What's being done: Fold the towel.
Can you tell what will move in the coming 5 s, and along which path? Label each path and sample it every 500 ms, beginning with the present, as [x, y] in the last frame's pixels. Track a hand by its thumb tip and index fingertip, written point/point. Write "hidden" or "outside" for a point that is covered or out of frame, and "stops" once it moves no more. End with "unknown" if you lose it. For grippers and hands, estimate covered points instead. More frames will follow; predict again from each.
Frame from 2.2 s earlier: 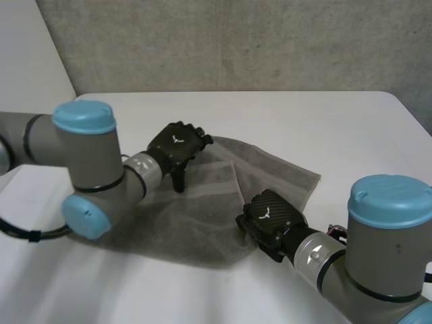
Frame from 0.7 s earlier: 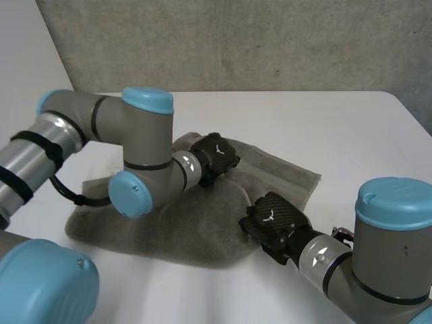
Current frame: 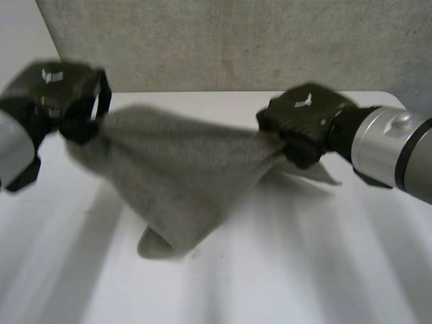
gray towel: [186, 169] [197, 172] [190, 133] [200, 162] [197, 163] [191, 159] [186, 163] [181, 165] [177, 161] [168, 153] [175, 166]
left hand: [95, 134]/[101, 122] [121, 128]/[127, 120] [98, 129]/[102, 120] [90, 178]/[94, 170] [85, 160]/[90, 151] [79, 134]/[86, 125] [65, 132]/[71, 123] [60, 127]/[66, 119] [66, 116]/[72, 108] [67, 110]/[73, 101] [76, 134]/[82, 125]
right hand: [285, 150]/[269, 136] [262, 122]/[252, 107] [249, 125]/[234, 110] [249, 197]/[227, 166] [233, 220]/[211, 173] [222, 226]/[204, 172] [264, 200]/[251, 170] [270, 195]/[259, 165] [226, 215]/[215, 162] [218, 198]/[210, 159] [258, 165]/[247, 148]

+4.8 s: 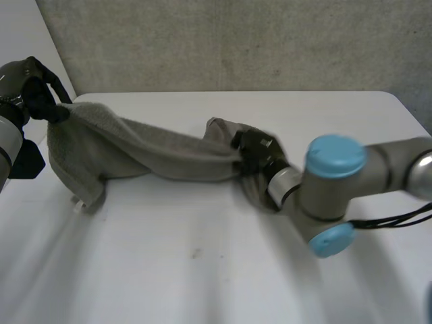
gray towel: [159, 153] [199, 186] [211, 188] [216, 175] [216, 178] [216, 181] [216, 182] [213, 180] [207, 175] [206, 173] [212, 180]
left hand: [65, 114]/[70, 106] [92, 163]/[99, 155] [111, 168]/[118, 161] [102, 180]/[109, 172] [110, 206]/[122, 151] [115, 200]/[132, 163] [120, 203]/[134, 182] [113, 200]/[124, 185] [90, 180]/[99, 168] [91, 180]/[101, 166] [92, 187]/[102, 173]
right hand: [242, 169]/[234, 148] [281, 159]/[267, 146] [265, 166]/[252, 157] [258, 196]/[246, 189] [252, 211]/[240, 200] [252, 222]/[238, 211] [252, 226]/[238, 215] [260, 222]/[248, 209] [280, 210]/[271, 191] [296, 191]/[279, 171] [314, 208]/[301, 190]

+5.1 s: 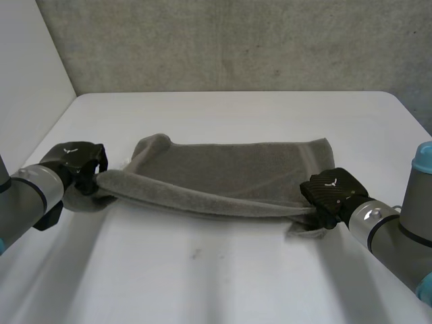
gray towel: [213, 181] [216, 162] [219, 143] [212, 152] [210, 158] [209, 167] [207, 176] [207, 177] [214, 185] [234, 202] [236, 195]
left hand: [92, 189]/[103, 175] [93, 138]/[102, 125] [95, 88]/[102, 76] [102, 151]/[106, 138] [99, 181]/[104, 167] [96, 197]/[102, 168] [99, 211]/[110, 166] [98, 208]/[112, 180] [91, 226]/[104, 211] [78, 257]/[91, 245] [109, 185]/[120, 170]
right hand: [317, 212]/[305, 194] [329, 144]/[317, 129] [340, 77]/[329, 63] [312, 146]/[300, 133] [317, 183]/[306, 172] [328, 191]/[317, 180] [320, 192]/[308, 178] [320, 197]/[309, 183] [338, 208]/[325, 195] [378, 234]/[364, 221] [355, 184]/[342, 173]

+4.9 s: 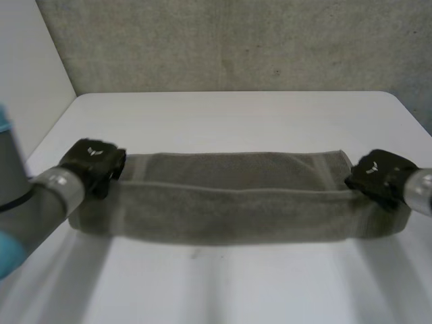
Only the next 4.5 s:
gray towel: [236, 199] [234, 178] [234, 182] [234, 182] [269, 185] [270, 189] [262, 192] [256, 192] [247, 189] [225, 194]
left hand: [103, 194]/[115, 178] [132, 153]/[138, 141] [132, 168]/[144, 117] [126, 200]/[138, 138] [122, 204]/[133, 141] [114, 204]/[123, 142] [111, 204]/[119, 142] [112, 205]/[121, 143] [115, 202]/[124, 139] [121, 184]/[131, 119]
right hand: [362, 194]/[348, 183] [327, 143]/[317, 132] [346, 137]/[322, 91] [367, 218]/[341, 171] [413, 184]/[401, 166] [275, 174]/[262, 158] [238, 182]/[210, 148] [312, 198]/[284, 162] [305, 188]/[292, 168] [204, 198]/[186, 176]

